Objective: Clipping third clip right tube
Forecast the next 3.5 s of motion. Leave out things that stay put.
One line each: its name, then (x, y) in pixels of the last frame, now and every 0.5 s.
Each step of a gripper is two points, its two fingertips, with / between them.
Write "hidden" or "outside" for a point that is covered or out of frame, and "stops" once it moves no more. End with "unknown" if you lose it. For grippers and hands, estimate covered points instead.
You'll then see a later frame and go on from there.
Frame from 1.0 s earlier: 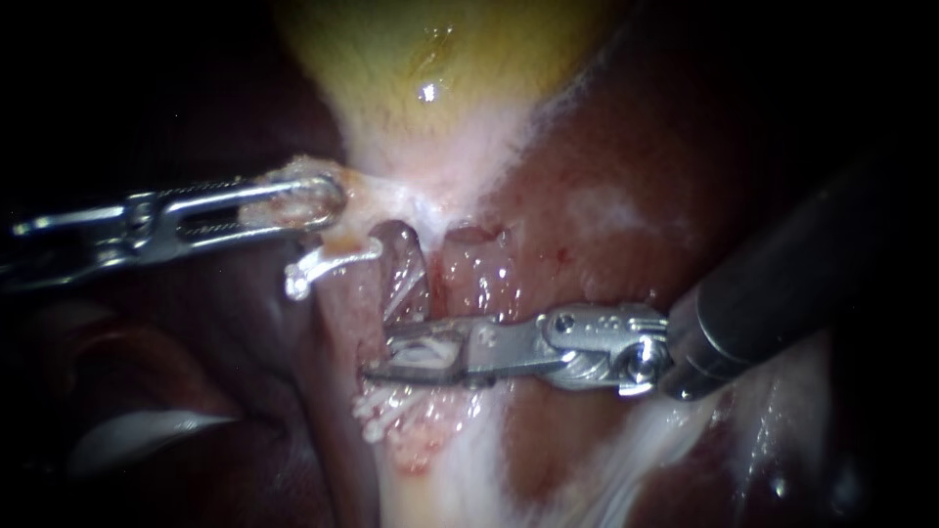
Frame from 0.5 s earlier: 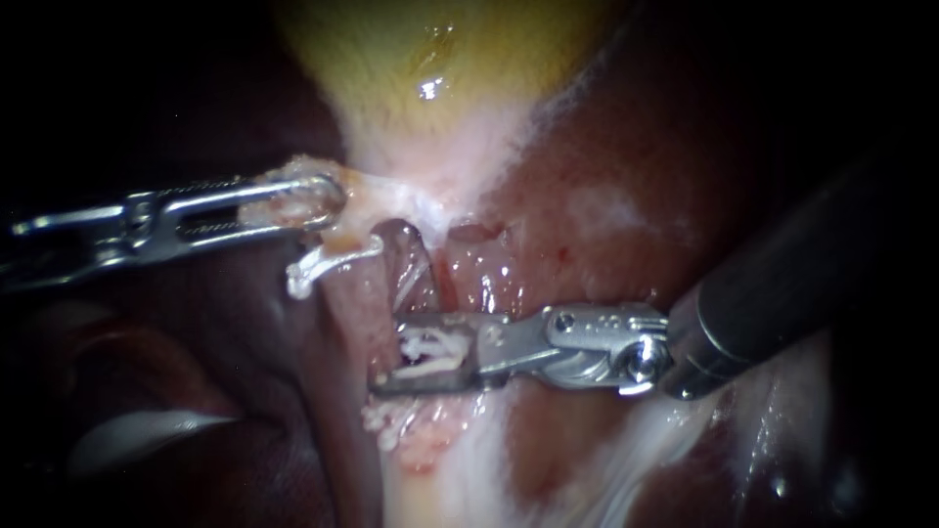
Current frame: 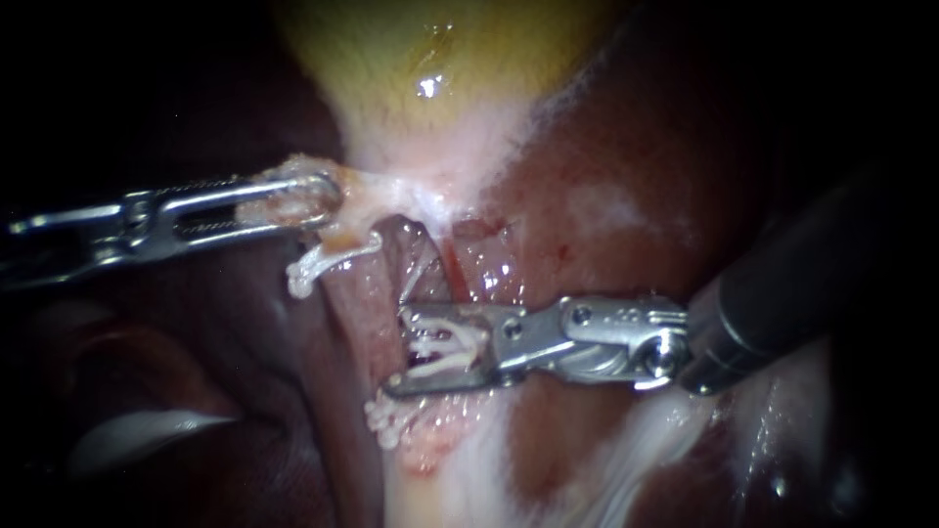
white surgical clip: (443, 348) (505, 304) (510, 282) (471, 284) (447, 285) (446, 281) stops
right gripper: (403, 311)/(384, 389) (458, 264)/(446, 348) (465, 243)/(452, 325) (428, 243)/(413, 323) (401, 250)/(394, 323) (397, 255)/(393, 309) (393, 259)/(391, 295) (390, 263)/(390, 285)

